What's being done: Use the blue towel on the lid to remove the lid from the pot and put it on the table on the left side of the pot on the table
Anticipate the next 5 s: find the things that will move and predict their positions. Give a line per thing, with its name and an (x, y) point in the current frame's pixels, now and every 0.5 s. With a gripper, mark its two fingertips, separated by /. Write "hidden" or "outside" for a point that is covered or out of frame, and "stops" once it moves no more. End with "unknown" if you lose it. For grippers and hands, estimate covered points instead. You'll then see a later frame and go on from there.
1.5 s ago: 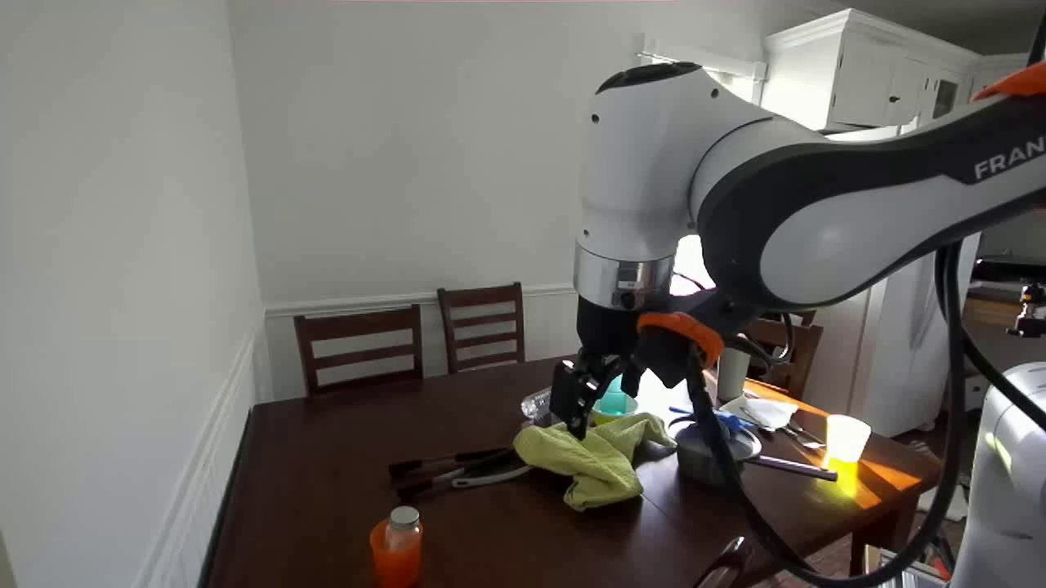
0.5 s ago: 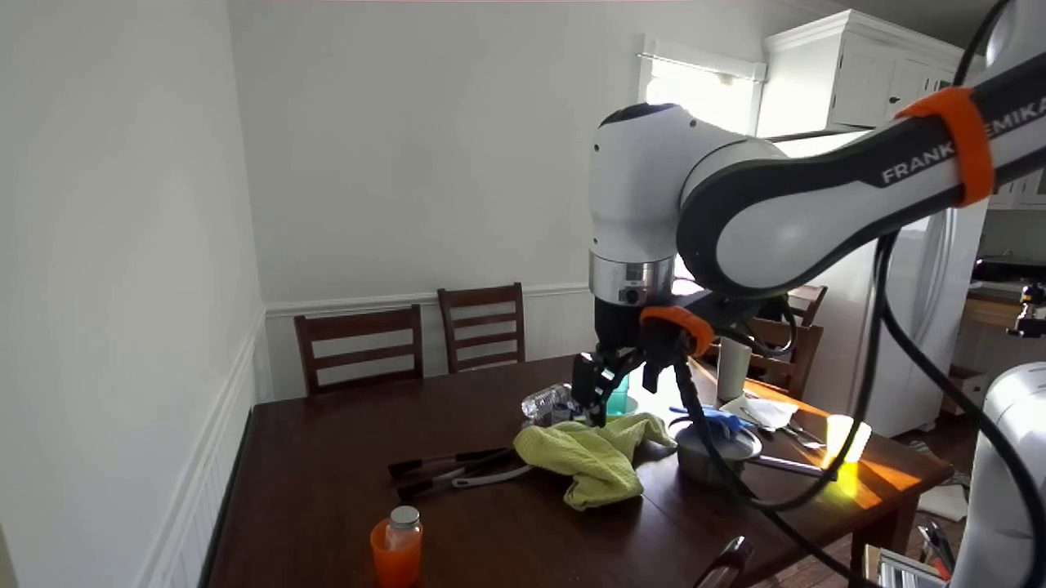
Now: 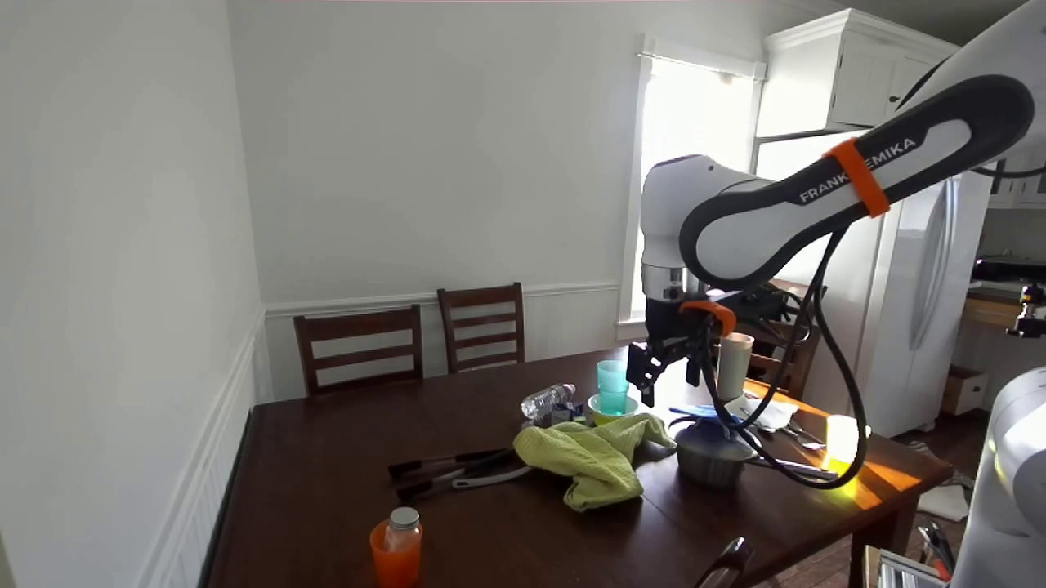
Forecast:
gripper: (689, 382)/(648, 401) (696, 383)/(661, 398) (695, 383)/(661, 399) (708, 376)/(684, 390) (724, 387)/(706, 400) (724, 389)/(708, 401) (725, 392)/(709, 404) (724, 391)/(710, 405) (729, 402)/(714, 415) (722, 410)/(707, 422) (718, 417)/(704, 429)

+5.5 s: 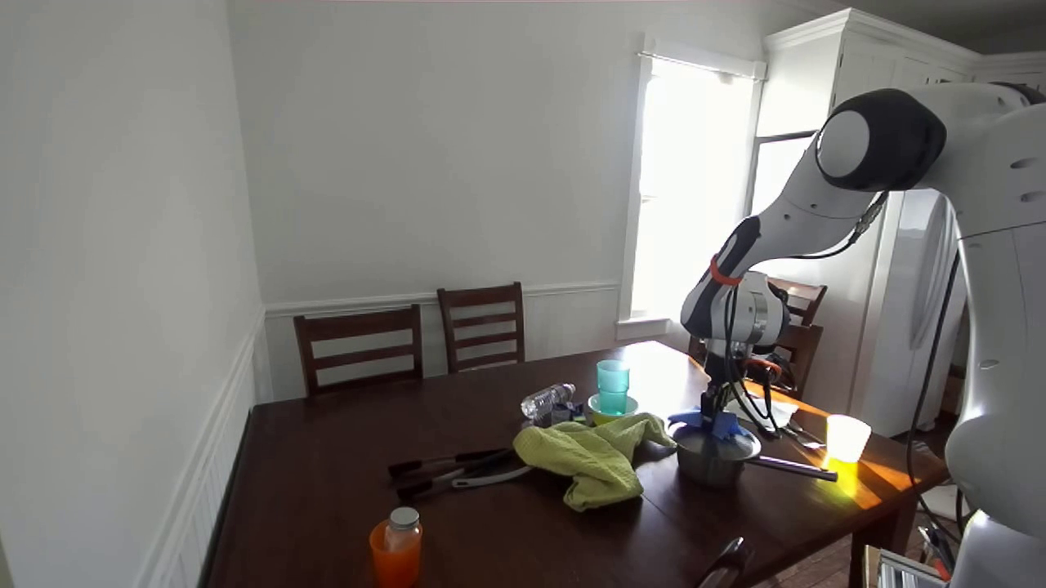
blue towel: (708, 423) (711, 420) (702, 399) (697, 400) (693, 408) (689, 416) (689, 435) (691, 456) (688, 477) (686, 490) (686, 498)
metal pot lid: (716, 439) (719, 436) (711, 416) (706, 416) (701, 425) (696, 434) (696, 453) (698, 474) (695, 494) (693, 507) (693, 516)
gripper: (713, 425)/(708, 430) (714, 424)/(713, 426) (709, 405)/(708, 407) (694, 394)/(692, 396) (690, 411)/(689, 413) (690, 421)/(689, 423) (690, 426)/(688, 428) (694, 457)/(692, 460) (693, 481)/(690, 483) (688, 493)/(685, 495) (690, 501)/(687, 503)

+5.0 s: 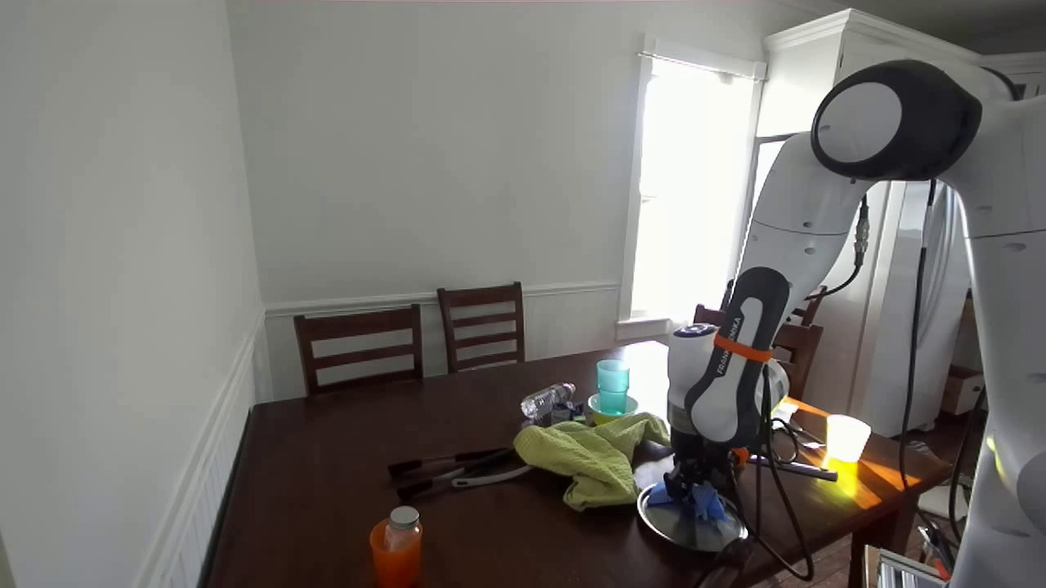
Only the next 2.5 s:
gripper: (690, 501)/(687, 503) (690, 503)/(686, 507) (695, 495)/(678, 508) (698, 476)/(669, 496) (701, 455)/(671, 474) (698, 409)/(667, 426)

